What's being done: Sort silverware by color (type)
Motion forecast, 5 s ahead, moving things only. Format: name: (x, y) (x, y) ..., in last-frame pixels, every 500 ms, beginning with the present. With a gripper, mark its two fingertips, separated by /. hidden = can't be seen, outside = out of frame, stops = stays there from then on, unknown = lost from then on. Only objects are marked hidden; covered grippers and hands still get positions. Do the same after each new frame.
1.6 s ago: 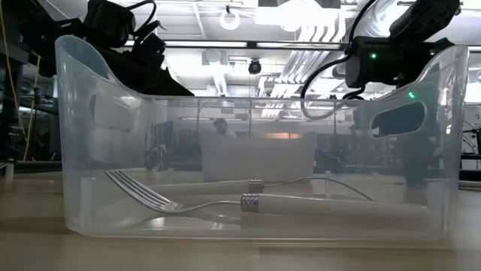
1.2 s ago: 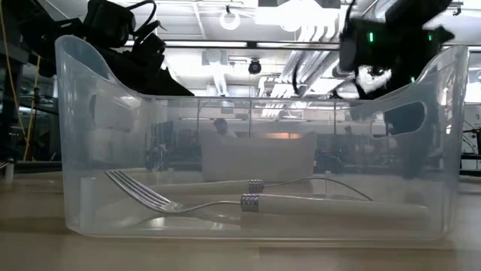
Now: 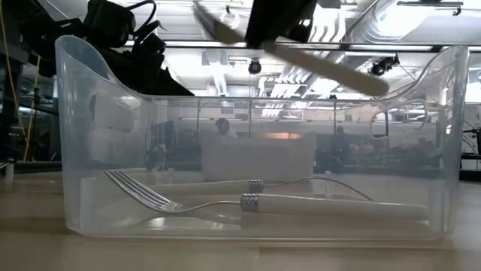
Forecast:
white-handled fork: (290, 53) (274, 105) (258, 156) (249, 187) stops
all-metal fork: hidden hidden hidden hidden hidden hidden hidden hidden hidden (272, 41) (258, 38)
robot's left gripper: (195, 96)/(195, 96) (194, 97)/(194, 97) (194, 97)/(194, 97) (193, 100)/(193, 100) (193, 100)/(193, 100) (193, 100)/(193, 100) (193, 100)/(193, 100) (193, 100)/(193, 100) (194, 99)/(194, 99) (198, 82)/(198, 80) (202, 62)/(203, 55)
robot's right gripper: (256, 46)/(256, 47) (244, 107)/(245, 109) (273, 94)/(268, 101) (297, 80)/(297, 80) (421, 97)/(421, 97) outside outside outside (455, 152)/(455, 152) (284, 39)/(284, 40) (254, 16)/(254, 16)

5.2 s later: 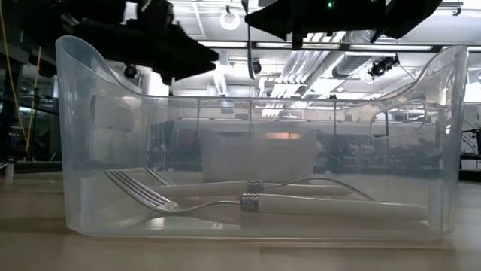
all-metal fork: (249, 36) (249, 34) (248, 33) (246, 36) (236, 66) (233, 96) (236, 121) (237, 131) hidden hidden hidden
robot's left gripper: (216, 65)/(218, 56) (240, 55)/(249, 51) (250, 46)/(256, 44) (251, 46)/(251, 46) (235, 77)/(235, 77) (234, 110)/(234, 110) (234, 137)/(234, 137) (235, 137)/(236, 137) (233, 127)/(234, 127) (193, 113)/(193, 113) (136, 71)/(136, 71)
robot's right gripper: (245, 21)/(245, 21) (245, 17)/(245, 17) (245, 15)/(245, 15) (245, 17)/(245, 18) (267, 42)/(273, 45) (292, 59)/(292, 59) (294, 62)/(295, 62) (294, 61)/(294, 61) (293, 62)/(293, 62) (303, 87)/(303, 87) (305, 77)/(305, 77)

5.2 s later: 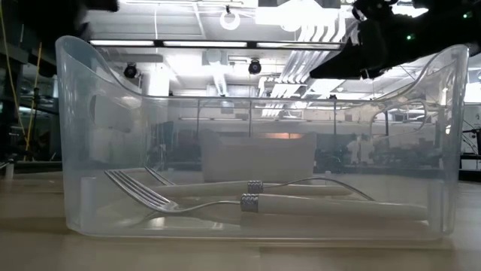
red-handled utensil: hidden hidden hidden hidden hidden (60, 125) (180, 83) (220, 96) (250, 112) (263, 127) (260, 129)
robot's left gripper: (93, 73)/(93, 73) outside outside outside outside (87, 123)/(86, 123) (203, 73)/(203, 72) (243, 83)/(243, 83) (267, 103)/(268, 103) (266, 126)/(266, 126) (257, 130)/(259, 130)
robot's right gripper: (309, 75)/(309, 75) (315, 75)/(315, 75) (320, 71)/(320, 71) (321, 72)/(321, 72) (321, 72)/(321, 72) (323, 83)/(323, 83) (321, 87)/(321, 87) (320, 81)/(320, 81) (329, 77)/(329, 77) stops

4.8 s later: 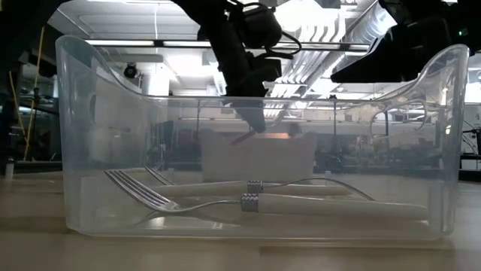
robot's left gripper: (259, 129)/(260, 129) (241, 124)/(242, 124) (195, 103)/(195, 103) (147, 131)/(147, 132) (148, 135)/(149, 135) (148, 135)/(150, 135) (151, 134)/(153, 135) (151, 147)/(156, 149) (153, 153)/(158, 156) (145, 154)/(151, 156) (144, 155)/(150, 157)
robot's right gripper: (331, 79)/(331, 79) (331, 80)/(331, 80) (334, 88)/(334, 88) stops

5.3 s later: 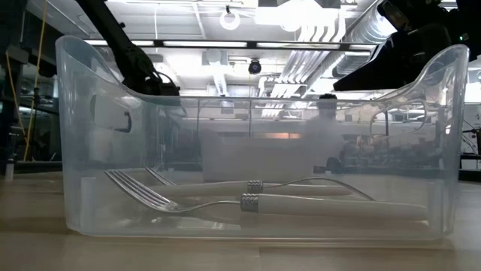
white-handled fork: (149, 172) (149, 172) (149, 167) (147, 151) (160, 130) (183, 95) (202, 68) (219, 51) (236, 33) (248, 34) (275, 25)
robot's left gripper: (140, 163)/(146, 166) (139, 172)/(140, 172) (129, 159)/(129, 159) (145, 129)/(145, 129) (165, 124)/(165, 124) (194, 70)/(194, 70) (209, 49)/(209, 49) (235, 18)/(235, 18) outside outside (204, 17)/(203, 12)
robot's right gripper: (333, 87)/(333, 87) (334, 89)/(334, 89) (334, 89)/(334, 89) (334, 90)/(334, 90) (330, 91)/(330, 91) (319, 95)/(319, 95) (310, 65)/(310, 69) (274, 41)/(276, 54) (233, 12)/(234, 31) (226, 32)/(227, 34) (250, 36)/(250, 39)

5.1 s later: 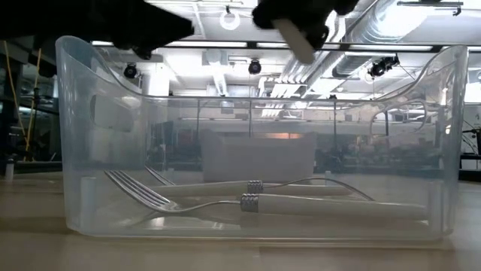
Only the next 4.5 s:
white-handled fork: (281, 23) (289, 40) (293, 92) (277, 142) (253, 181) stops
robot's left gripper: (194, 26)/(193, 22) (175, 24)/(174, 22) (174, 27)/(173, 25) (174, 27)/(173, 25) (174, 28)/(172, 26) (173, 27)/(171, 25) (172, 32)/(171, 30) (166, 34)/(166, 34) (158, 39)/(158, 39) (154, 38)/(154, 38)
robot's right gripper: (253, 26)/(253, 30) (257, 44)/(257, 50) (274, 103)/(273, 108) (280, 132)/(279, 138) (274, 120)/(271, 130) (254, 87)/(249, 95) (250, 67)/(250, 67) (303, 53)/(303, 53) (343, 59)/(343, 59) (362, 58)/(362, 58)

